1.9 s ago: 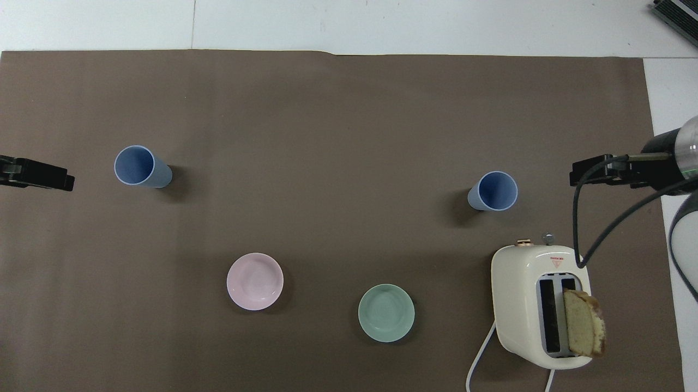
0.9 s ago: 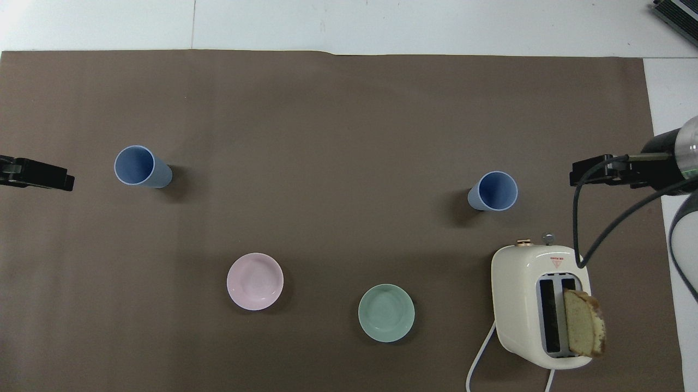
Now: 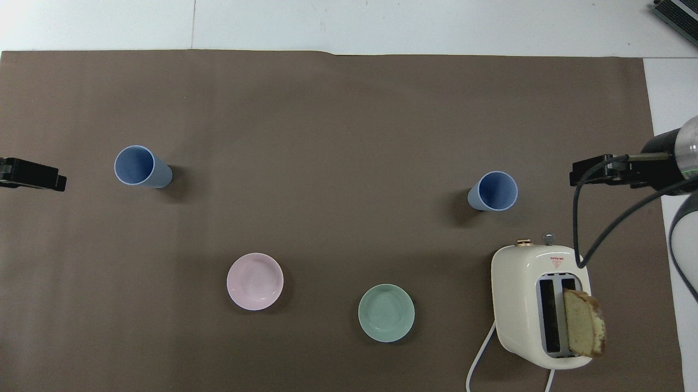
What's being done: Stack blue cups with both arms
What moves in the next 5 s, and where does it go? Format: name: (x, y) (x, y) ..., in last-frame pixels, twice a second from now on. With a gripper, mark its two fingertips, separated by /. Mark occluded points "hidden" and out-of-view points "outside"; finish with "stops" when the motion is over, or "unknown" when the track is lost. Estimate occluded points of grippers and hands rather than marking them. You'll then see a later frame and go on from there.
robot's left gripper: (58, 182)/outside (60, 182)/outside (60, 182)/outside (61, 181)/outside (61, 180)/outside (60, 176)/outside (58, 176)/outside (57, 176)/outside (72, 169)/(14, 163) (80, 162)/(28, 156) (113, 152)/(68, 147)

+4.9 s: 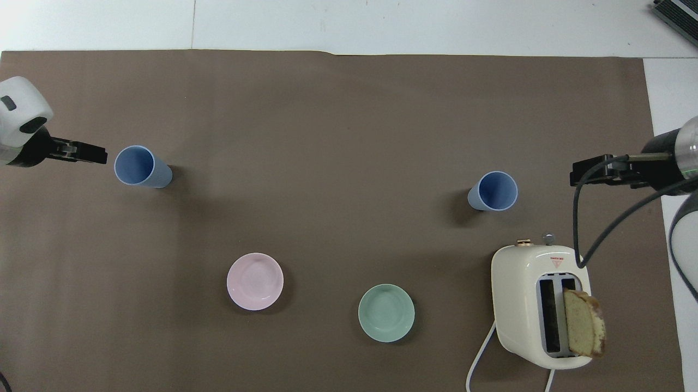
blue cup: (142, 168) (142, 168) (142, 168) (144, 169) (152, 165) (205, 166) (271, 176) (308, 189) (320, 192) stops
robot's left gripper: (108, 153)/(61, 148) (126, 156)/(88, 152) (133, 166)/(100, 164) (131, 168)/(118, 168) (127, 164)/(126, 164) (185, 160)/(184, 160) (252, 174)/(250, 174) (289, 187)/(288, 187) (307, 196)/(301, 196) (307, 184)/(267, 189) (225, 177)/(177, 177)
robot's right gripper: (630, 181)/(574, 179) (630, 181)/(574, 179) (630, 181)/(574, 179) (630, 181)/(574, 179) (630, 181)/(574, 179) (630, 181)/(574, 179) (630, 181)/(574, 179) (632, 181)/(576, 179) (632, 181)/(576, 179) (630, 183)/(574, 181) (592, 174)/(543, 171)

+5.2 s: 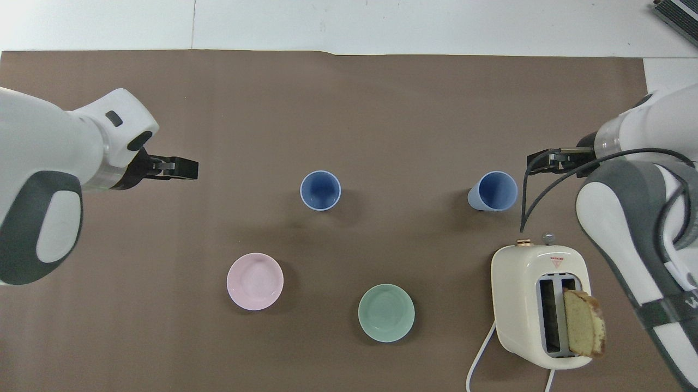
blue cup: (493, 192) (493, 192) (493, 192) (490, 187) (459, 177) (385, 175) (344, 173) (325, 164) (321, 174) (319, 180) (318, 186)
robot's left gripper: (190, 172)/(139, 170) (105, 164)/(46, 160) (67, 173)/(5, 169) stops
robot's right gripper: (575, 172)/(530, 170) (545, 179)/(504, 177) (526, 189)/(499, 188) (506, 185)/(503, 185) (473, 173)/(471, 173) (405, 181)/(402, 180) (353, 172)/(350, 172) (347, 171)/(344, 170) (344, 181)/(342, 181) (342, 185)/(340, 185) (340, 190)/(337, 190)

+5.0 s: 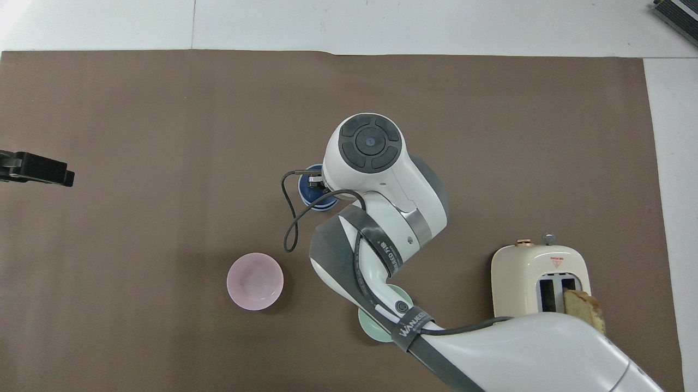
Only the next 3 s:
robot's right gripper: (340, 190)/(337, 190) (353, 190)/(321, 187) (400, 175)/(352, 166) (502, 159)/(446, 154) (592, 161)/(530, 161) (637, 163)/(578, 162) (641, 167)/(582, 166)

